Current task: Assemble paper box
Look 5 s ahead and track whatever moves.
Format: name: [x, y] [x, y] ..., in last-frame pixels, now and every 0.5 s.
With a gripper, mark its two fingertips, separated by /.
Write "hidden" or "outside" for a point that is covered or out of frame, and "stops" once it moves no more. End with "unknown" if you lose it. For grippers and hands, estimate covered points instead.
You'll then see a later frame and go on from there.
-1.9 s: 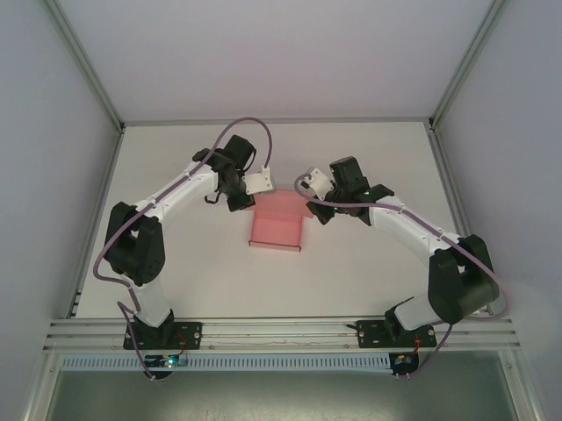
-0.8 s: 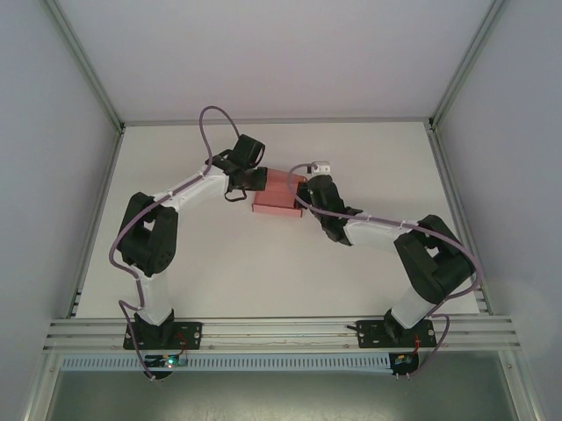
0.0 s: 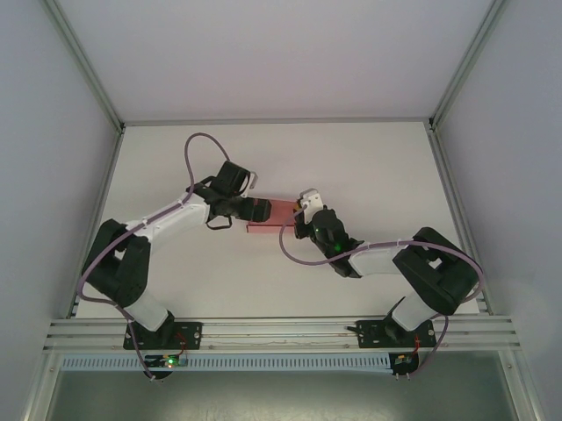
robot's left gripper: [242, 207]/[267, 211] [222, 200]/[253, 198] [235, 217]/[255, 209] [241, 224]/[254, 218] [245, 222]/[255, 218] [246, 222]/[256, 218] [245, 224]/[258, 219] [244, 217]/[260, 211] [253, 216]/[254, 215] [251, 218]/[251, 218] [251, 219]/[251, 219]
robot's right gripper: [295, 205]/[295, 205] [290, 212]/[290, 212] [289, 219]/[289, 219] [285, 244]/[298, 232] [295, 221]/[321, 209] [279, 210]/[298, 209] [284, 209]/[293, 209] [287, 206]/[295, 206] [290, 205]/[304, 205] [288, 204]/[306, 209] [279, 212]/[292, 219]

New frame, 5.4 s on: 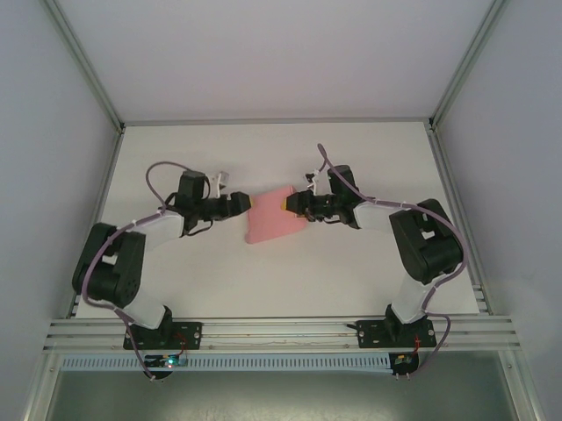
pink paper box: [274, 215] [287, 203] [296, 194] [295, 195] [292, 203] [284, 227] [281, 227] [279, 227] [277, 226] [274, 225] [272, 227]
robot's left gripper: [241, 207]/[254, 202] [273, 188]/[289, 219] [278, 192]/[285, 217] [279, 195]/[282, 207] [269, 204]/[271, 216] [267, 227]/[268, 238] [267, 226]/[268, 236] [266, 226]/[267, 235] [263, 225]/[265, 234] [263, 223]/[266, 232] [263, 220]/[268, 232]
robot's right gripper: [281, 205]/[286, 209] [299, 192]/[304, 201] [304, 186]/[307, 197] [303, 179]/[307, 197] [333, 176]/[350, 185] [301, 216]/[316, 200] [302, 221]/[307, 215] [302, 214]/[302, 213] [295, 207]/[295, 206] stops

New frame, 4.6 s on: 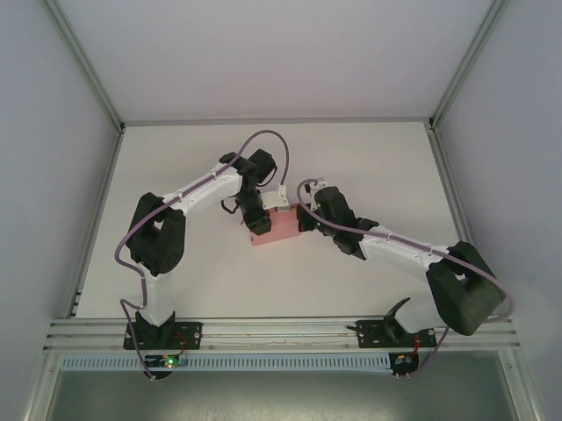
robot's left gripper: [263, 223]/[266, 232] [267, 215]/[273, 230] [245, 191]/[264, 216] [237, 217]/[245, 223] [242, 222]/[242, 222] [243, 219]/[244, 219] [243, 219]/[244, 219] [243, 224]/[244, 224] [252, 229]/[252, 229] [258, 224]/[259, 224] [261, 222]/[261, 222]
robot's right gripper: [295, 208]/[296, 208] [295, 211]/[296, 211] [292, 214]/[293, 214] [292, 215]/[293, 215] [291, 219]/[292, 218] [291, 221]/[292, 221] [290, 221]/[291, 221] [291, 221]/[292, 221] [294, 225]/[301, 223] [301, 205]/[324, 207] [301, 207]/[308, 210]

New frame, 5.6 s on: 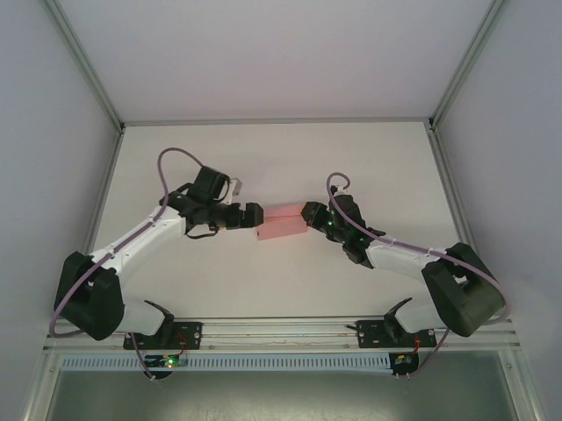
pink paper box: [282, 221] [280, 219] [281, 215] [282, 212] [282, 213] [281, 213] [281, 212] [284, 209] [287, 207] [290, 204] [290, 203]
robot's left gripper: [236, 222]/[262, 220] [247, 223]/[262, 213] [259, 214]/[260, 213] [254, 215]/[265, 208] [215, 182]/[242, 175] [173, 199]/[206, 192] [174, 203]/[207, 197] [176, 206]/[208, 200] stops
robot's right gripper: [302, 207]/[306, 209] [301, 207]/[303, 208] [304, 205]/[306, 205] [302, 197]/[305, 197] [280, 189]/[301, 176] [274, 222]/[274, 191] [282, 222]/[280, 205] [286, 207]/[286, 195] [291, 199]/[293, 188] [289, 216]/[291, 194] [290, 228]/[295, 197]

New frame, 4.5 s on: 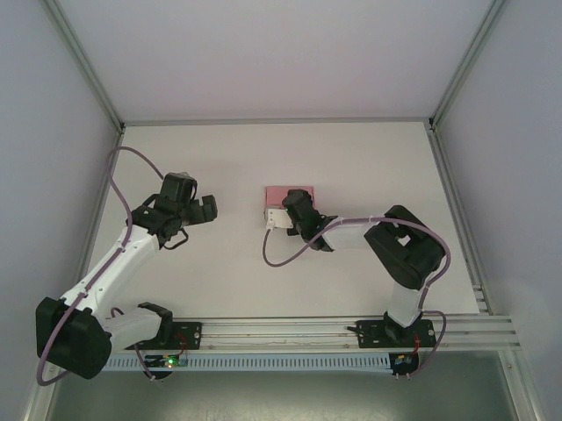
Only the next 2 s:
robot's left gripper: [177, 211]/[209, 205] [179, 208]/[211, 203] [164, 206]/[195, 201] stops
robot's right gripper: [289, 217]/[291, 194] [289, 228]/[295, 197] [353, 181]/[384, 179] [366, 195]/[396, 196] [366, 189]/[397, 190]

